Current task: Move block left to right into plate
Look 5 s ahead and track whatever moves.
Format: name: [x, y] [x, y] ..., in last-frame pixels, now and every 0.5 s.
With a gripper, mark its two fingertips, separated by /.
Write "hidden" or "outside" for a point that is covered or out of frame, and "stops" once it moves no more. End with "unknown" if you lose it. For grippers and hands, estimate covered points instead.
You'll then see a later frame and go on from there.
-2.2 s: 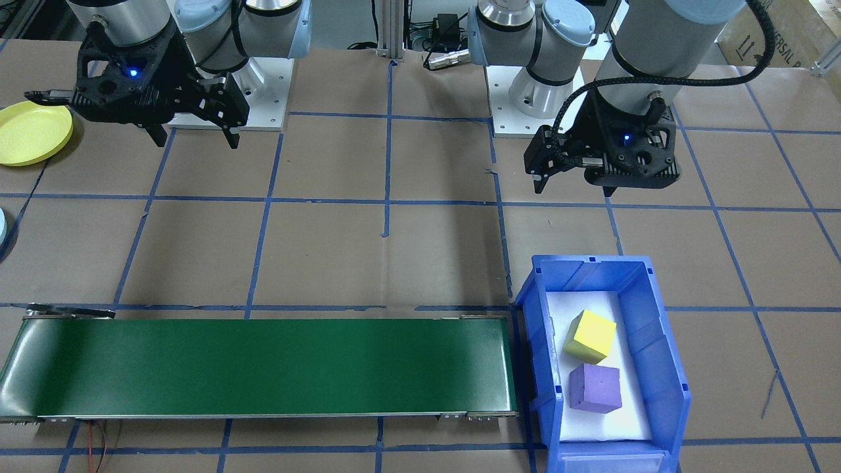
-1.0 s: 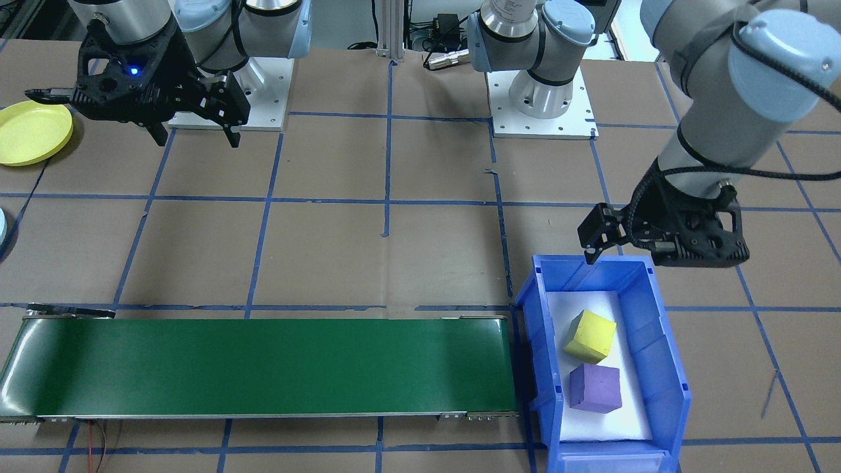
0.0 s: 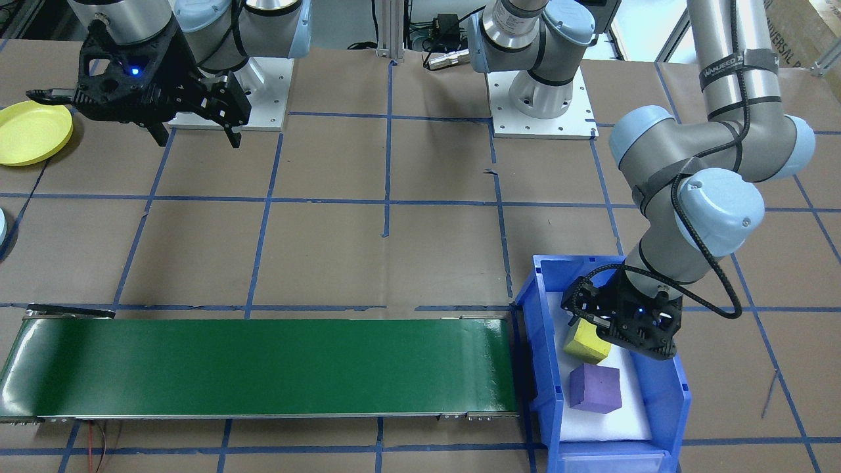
yellow block: [590, 336] [590, 336] [590, 336] [592, 338] [593, 340] [598, 317] [562, 324] [516, 340] [471, 355] [449, 356] [427, 356]
right gripper: [573, 323]/[612, 344] [574, 323]/[612, 345] [576, 322]/[611, 346] [578, 324]/[614, 346] [580, 325]/[617, 346] [583, 299]/[626, 313] [547, 303]/[591, 318] [504, 316]/[546, 335] [461, 329]/[501, 351] [507, 344]/[555, 364] [557, 358]/[614, 377]

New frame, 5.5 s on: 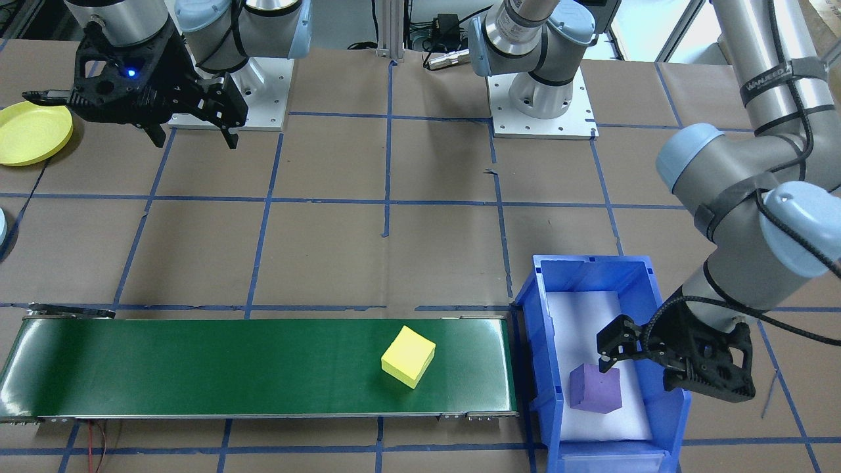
yellow block: [407, 356] [386, 357] [364, 357] [343, 357] [322, 357] [300, 357] [279, 357] [257, 358] [235, 359] [212, 359] [190, 359]
purple block: [594, 388] [594, 388] [594, 388] [594, 388] [594, 388] [572, 369] [540, 342] [510, 346] [491, 356] [470, 361] [446, 365]
left gripper: [160, 146]/[233, 148] [161, 146]/[233, 148] [162, 146]/[234, 148] [146, 149]/[219, 152] [131, 152]/[203, 155] [96, 206]/[155, 209] [53, 285]/[92, 284] [55, 321]/[78, 332] [74, 330]/[89, 351] [83, 336]/[98, 358] [88, 342]/[103, 365]
right gripper: [603, 372]/[668, 389] [589, 377]/[651, 392] [576, 382]/[634, 395] [576, 387]/[629, 397] [577, 391]/[624, 398] [554, 372]/[600, 376] [521, 342]/[567, 345] [491, 345]/[536, 348] [473, 357]/[517, 361] [469, 355]/[518, 360] [474, 335]/[532, 341]

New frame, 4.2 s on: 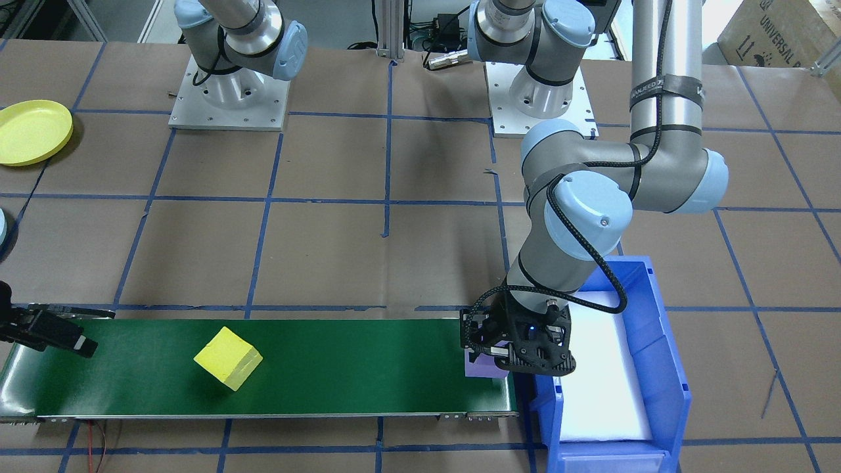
yellow block: [227, 359] [204, 359] [182, 359] [161, 359] [139, 359] [119, 359] [100, 358] [74, 326] [41, 245] [9, 164] [8, 144]
purple block: [488, 357] [462, 363] [439, 365] [418, 365] [397, 364] [376, 364] [355, 364] [333, 365] [312, 365] [291, 365] [269, 365]
left gripper: [79, 331]/[93, 353] [84, 338]/[100, 361] [89, 343]/[105, 365] [94, 346]/[109, 368] [98, 349]/[113, 371] [99, 349]/[116, 375] [94, 347]/[112, 377] [81, 344]/[101, 373] outside outside outside
right gripper: [470, 359]/[513, 363] [468, 353]/[521, 359] [484, 313]/[544, 317] [515, 246]/[579, 246] [546, 178]/[615, 175] [546, 158]/[615, 153] [536, 160]/[604, 155] [534, 163]/[601, 158] [527, 165]/[594, 162] [520, 168]/[587, 166] [519, 168]/[586, 167]

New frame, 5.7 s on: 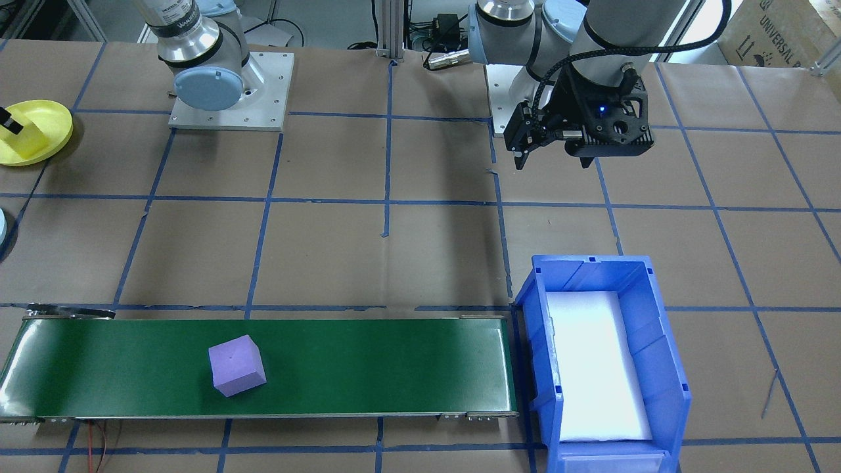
purple block: [236, 365] [215, 365] [192, 365] [170, 365] [148, 365] [126, 365] [104, 366] [82, 366] [51, 365] hidden hidden
left gripper: [7, 116]/[21, 131] outside outside outside [14, 325]/[56, 315] [41, 346]/[93, 327] [50, 362]/[110, 339] [43, 373]/[110, 352] [15, 368]/[76, 361] outside outside

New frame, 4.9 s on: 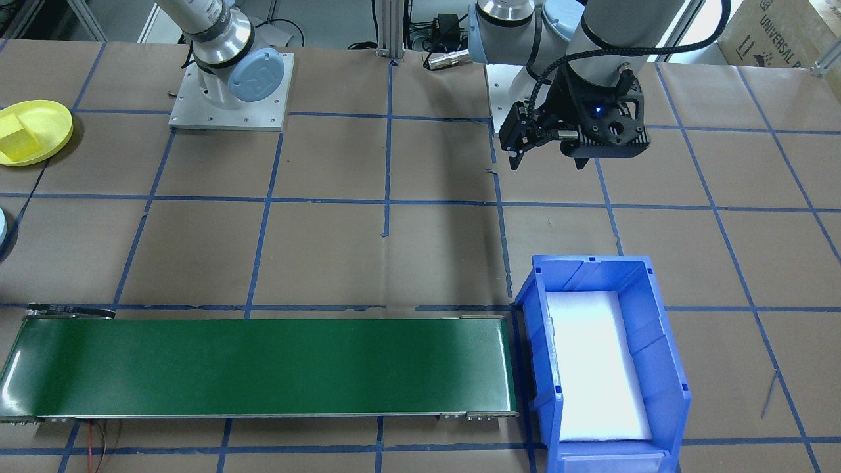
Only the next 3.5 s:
left gripper: outside outside outside outside outside [151, 160]/[229, 158] [147, 144]/[225, 143] [143, 126]/[221, 126]

